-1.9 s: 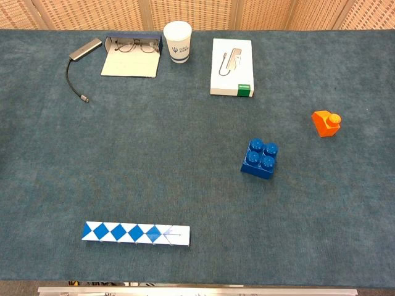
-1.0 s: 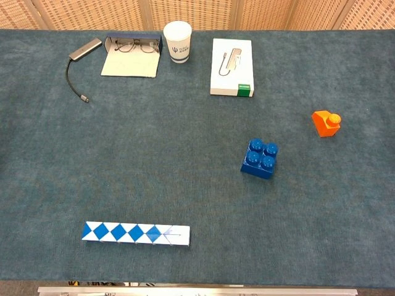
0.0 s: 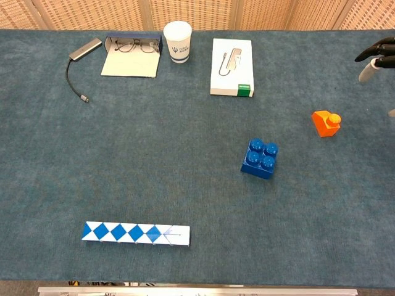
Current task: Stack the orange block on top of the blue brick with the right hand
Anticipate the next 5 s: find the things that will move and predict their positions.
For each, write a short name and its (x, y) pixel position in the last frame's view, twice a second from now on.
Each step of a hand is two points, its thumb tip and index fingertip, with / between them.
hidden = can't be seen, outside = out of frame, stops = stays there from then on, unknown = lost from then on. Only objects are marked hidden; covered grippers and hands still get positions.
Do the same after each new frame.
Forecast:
five-fingered robot hand: (389, 113)/(362, 81) (392, 109)/(361, 82) (382, 110)/(350, 87) (361, 120)/(329, 98) (356, 121)/(322, 101) (360, 117)/(325, 99) (360, 120)/(324, 105) (356, 123)/(320, 109) (350, 126)/(316, 113) (346, 127)/(311, 116) (344, 127)/(317, 117)

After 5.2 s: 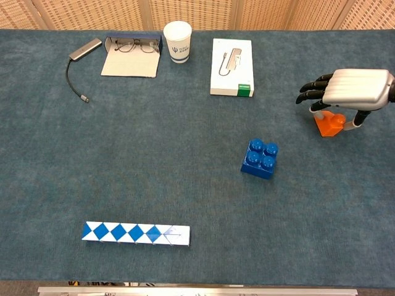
orange block: (330, 123) (331, 123) (332, 123) (333, 123) (331, 121) (325, 118) (309, 117) (291, 118) (274, 121) (260, 123) (259, 126)
five-fingered robot hand: (344, 127)/(322, 118) (344, 127)/(325, 118) (344, 127)/(326, 118) (344, 128)/(328, 118) (342, 126)/(328, 116) (335, 124)/(322, 111) (321, 122)/(306, 110) (304, 122)/(288, 109) (287, 126)/(271, 113) (272, 128)/(256, 115) (271, 131)/(254, 118)

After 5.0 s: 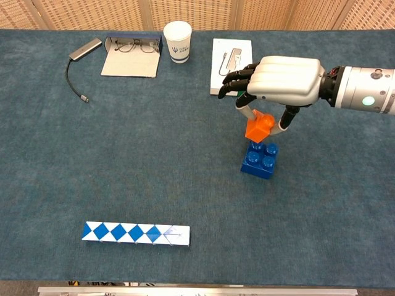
orange block: (259, 126) (259, 134) (256, 139) (255, 142) (255, 144) (257, 145) stops
five-fingered robot hand: (271, 131)/(254, 118) (270, 139)/(253, 126) (267, 144)/(250, 132) (266, 148)/(249, 137) (266, 151)/(249, 139) (267, 152)/(250, 140) (269, 154)/(252, 141) (267, 157)/(251, 144) (267, 156)/(252, 144) (266, 156)/(252, 144) (267, 152)/(232, 135)

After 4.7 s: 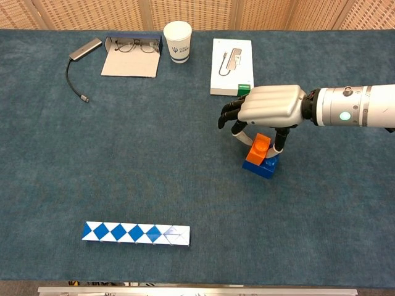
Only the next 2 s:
five-fingered robot hand: (266, 156)/(252, 144) (268, 149)/(218, 129) (271, 144)/(219, 120) (302, 122)/(252, 89) (378, 105)/(347, 64)

